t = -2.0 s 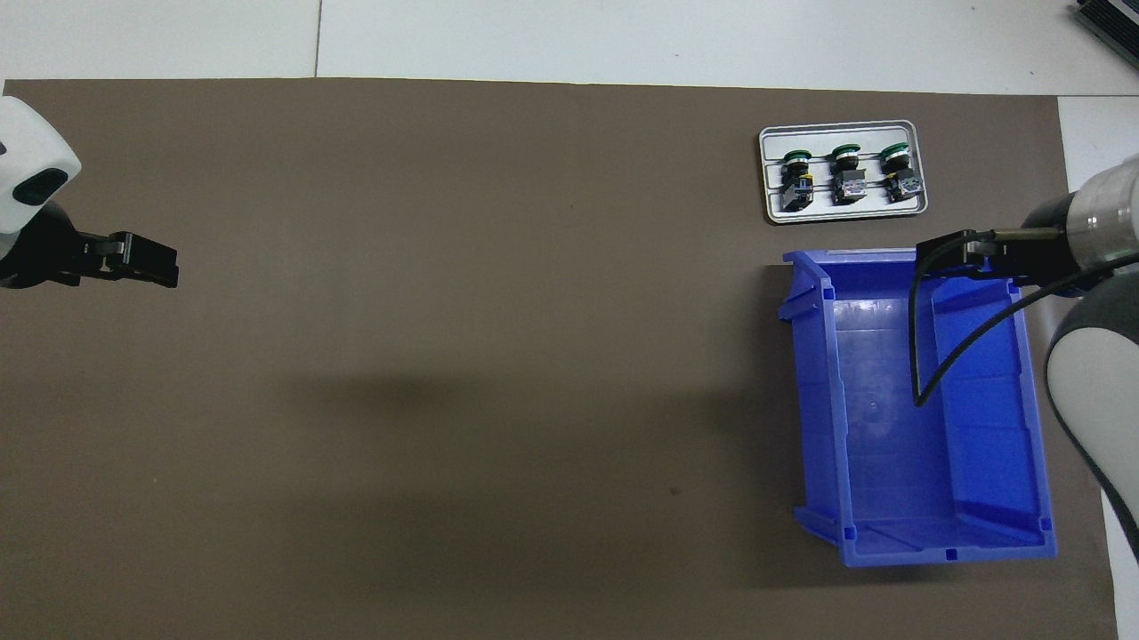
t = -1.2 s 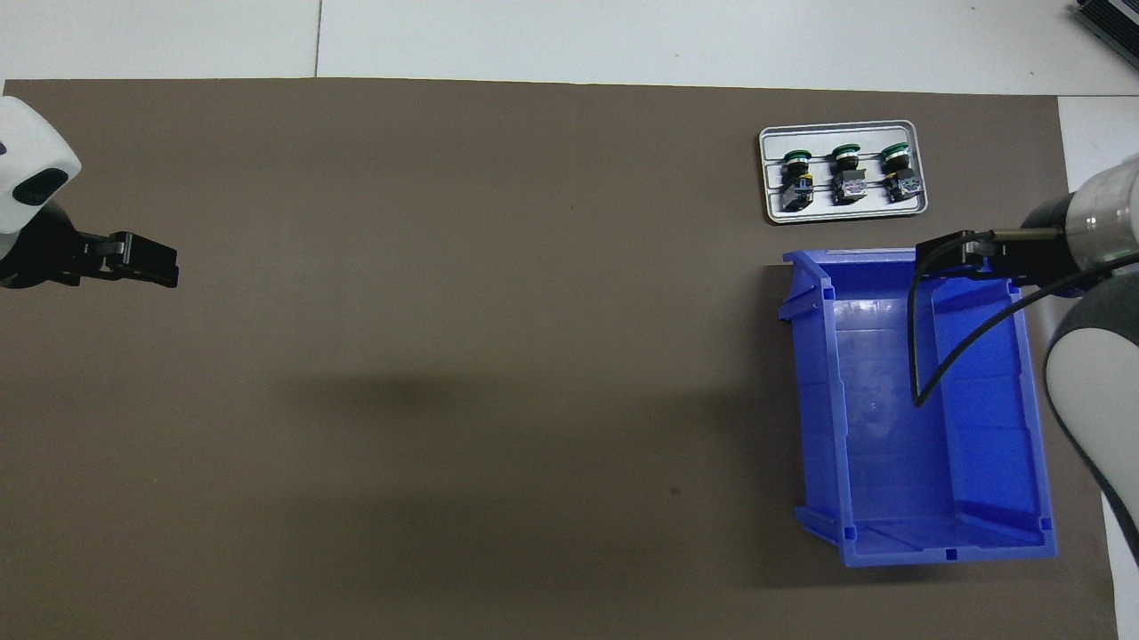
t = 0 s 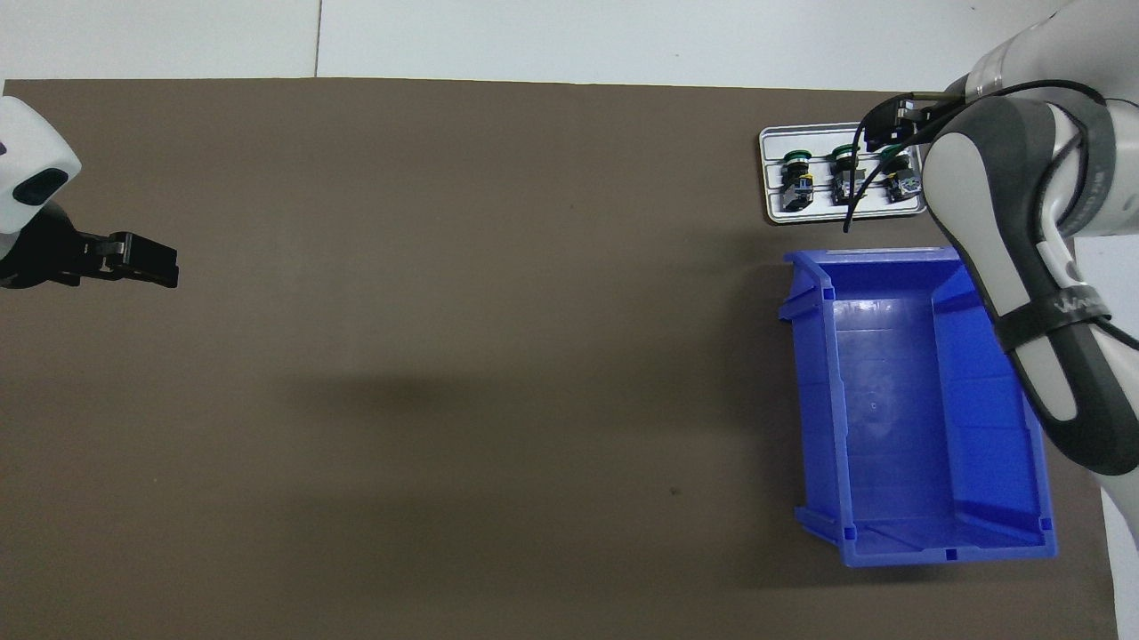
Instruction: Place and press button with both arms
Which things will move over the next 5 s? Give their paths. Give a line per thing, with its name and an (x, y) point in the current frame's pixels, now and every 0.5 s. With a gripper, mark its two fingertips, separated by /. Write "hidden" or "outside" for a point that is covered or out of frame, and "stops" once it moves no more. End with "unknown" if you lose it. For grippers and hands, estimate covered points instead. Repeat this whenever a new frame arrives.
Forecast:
green-capped push button: (847, 172) (847, 172) (847, 172) (847, 172) (847, 172) (847, 172) (823, 172) (771, 171) (663, 201) hidden hidden
robot's right gripper: (941, 153)/(871, 147) (914, 154)/(852, 152) (883, 159)/(827, 162) (886, 163)/(833, 167) (871, 169)/(824, 171) (853, 173)/(828, 174) (868, 152)/(843, 152) (845, 158)/(820, 145) (701, 204)/(682, 180) (557, 289)/(547, 260) (495, 359)/(489, 332)

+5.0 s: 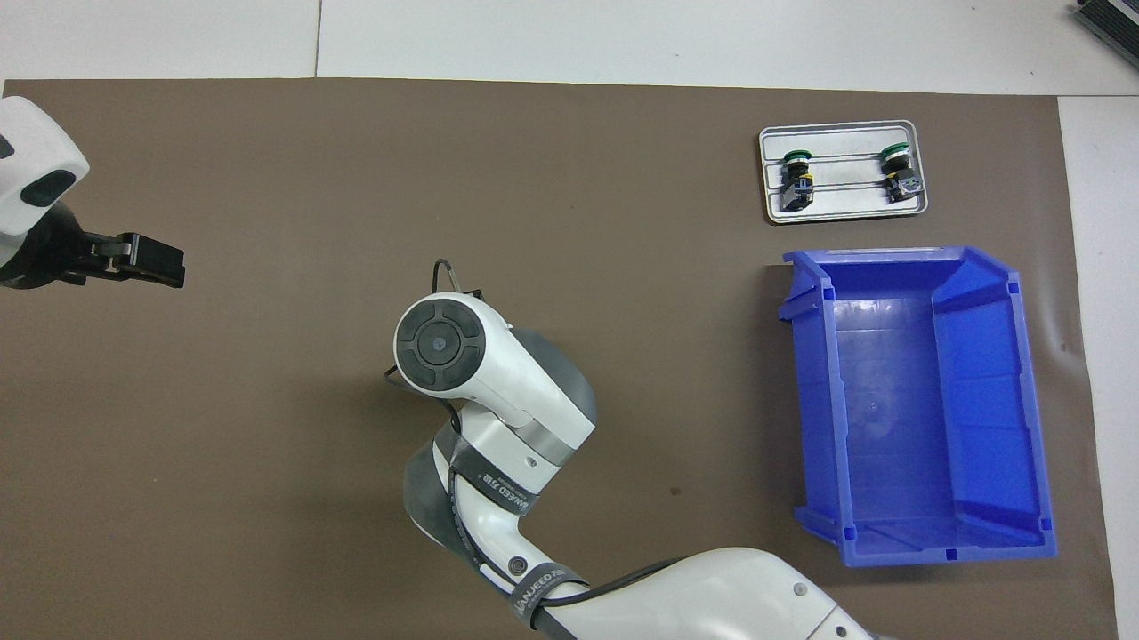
robot's left gripper: (181, 278)/(89, 276) (191, 278)/(101, 265) (243, 289)/(166, 252) (272, 301)/(204, 250) (353, 343)/(304, 278) (479, 374)/(447, 306) (519, 396)/(502, 329) (533, 395)/(519, 331) (529, 391)/(513, 327) (522, 409)/(508, 349) (526, 408)/(513, 350)
robot's right gripper: (495, 363)/(488, 335) (508, 385)/(504, 358) (520, 391)/(516, 340) (572, 344)/(566, 284) (662, 318)/(632, 253) (770, 295)/(722, 231) (909, 305)/(839, 251) (1015, 290)/(926, 256) (1026, 283)/(933, 270) (1023, 285)/(928, 276) (1015, 294)/(922, 282)

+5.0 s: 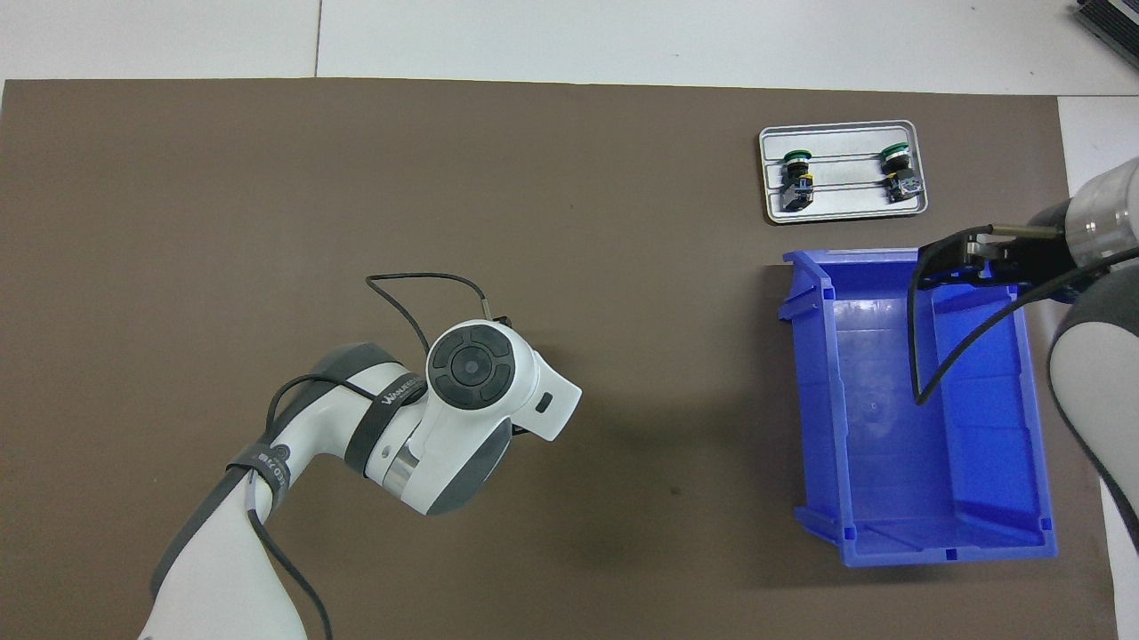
green-capped push button: hidden hidden hidden hidden hidden hidden hidden hidden hidden (359, 316) (280, 313)
robot's left gripper: (526, 408)/(513, 351) (531, 401)/(518, 345) (530, 401)/(518, 350) (529, 392)/(521, 358) (527, 384)/(521, 357) (525, 378)/(520, 357) (518, 363)/(512, 342) (495, 329)/(485, 309) (455, 317)/(446, 298) (374, 328)/(370, 308) (296, 320)/(295, 299)

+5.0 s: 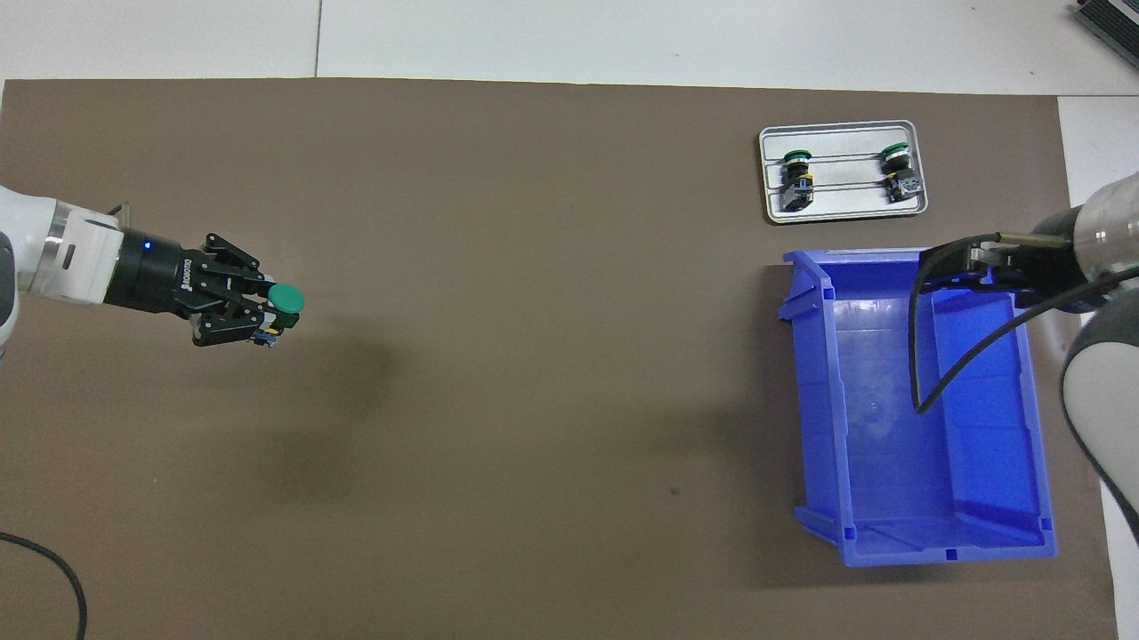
green-capped push button: (279, 313) (286, 315) (322, 309) (359, 304) (387, 323) (399, 349) (402, 374) (403, 399) (404, 420) stops
robot's left gripper: (298, 320)/(297, 299) (305, 317)/(301, 297) (350, 291)/(339, 273) (380, 296)/(368, 279) (402, 318)/(388, 302) (416, 350)/(404, 332) (413, 379)/(401, 360) (415, 398)/(403, 379) (421, 417)/(403, 385) (422, 424)/(404, 390) (428, 427)/(410, 394)

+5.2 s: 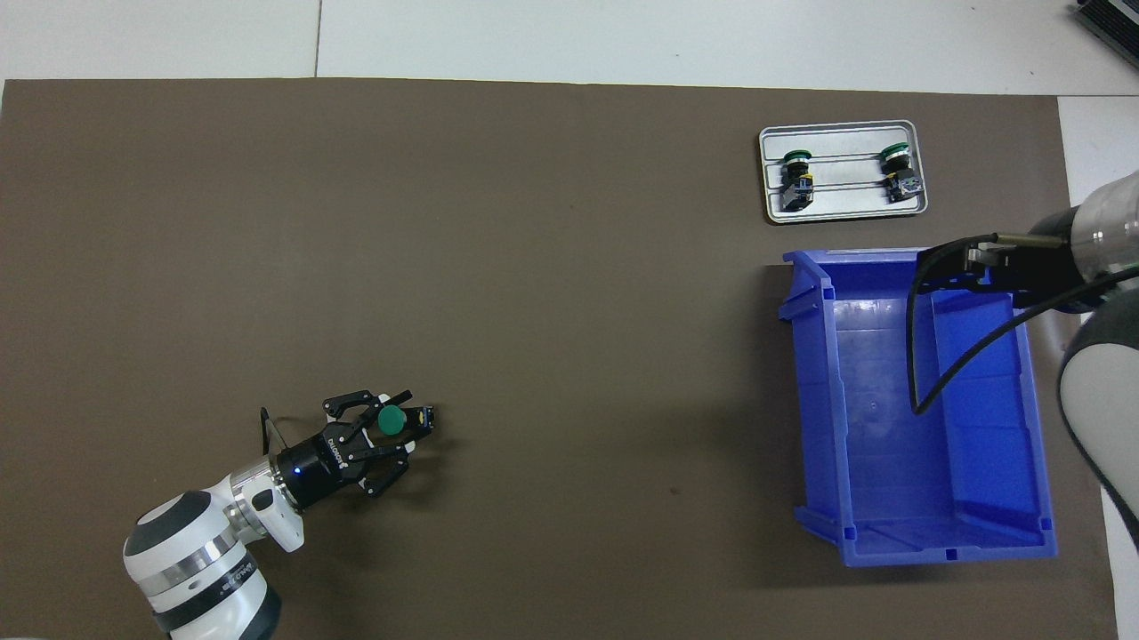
robot's left gripper: (433, 430)/(415, 397) (438, 432)/(421, 399) (433, 431)/(418, 401) (416, 435)/(403, 407) (382, 417)/(371, 390) (334, 365)/(324, 338) (298, 293)/(289, 269) (297, 288)/(293, 275) (351, 321)/(348, 316) (419, 382)/(418, 381) (412, 421)/(412, 421)

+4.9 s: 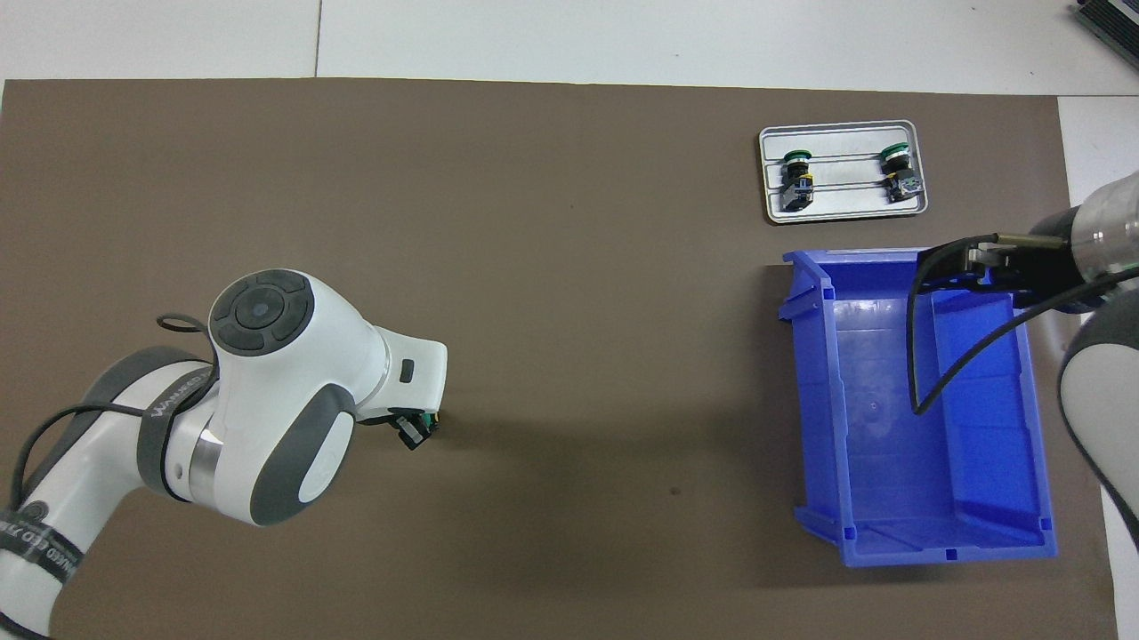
robot's left gripper: (413, 418)/(413, 417) (414, 424)/(413, 424) (421, 432)/(421, 431) (421, 430)/(421, 430) (398, 389)/(397, 389) (218, 323)/(217, 323) (96, 340)/(95, 340) (90, 328)/(76, 326) (121, 318)/(67, 310) (153, 317)/(89, 309) (162, 332)/(81, 323)
robot's right gripper: (1012, 298)/(920, 285) (1012, 298)/(920, 285) (1013, 298)/(921, 285) (1014, 298)/(922, 285) (1011, 297)/(919, 284) (933, 306)/(845, 289) (757, 332)/(677, 306) (611, 341)/(541, 310) (548, 354)/(484, 317) (500, 372)/(444, 332) (463, 386)/(410, 348)

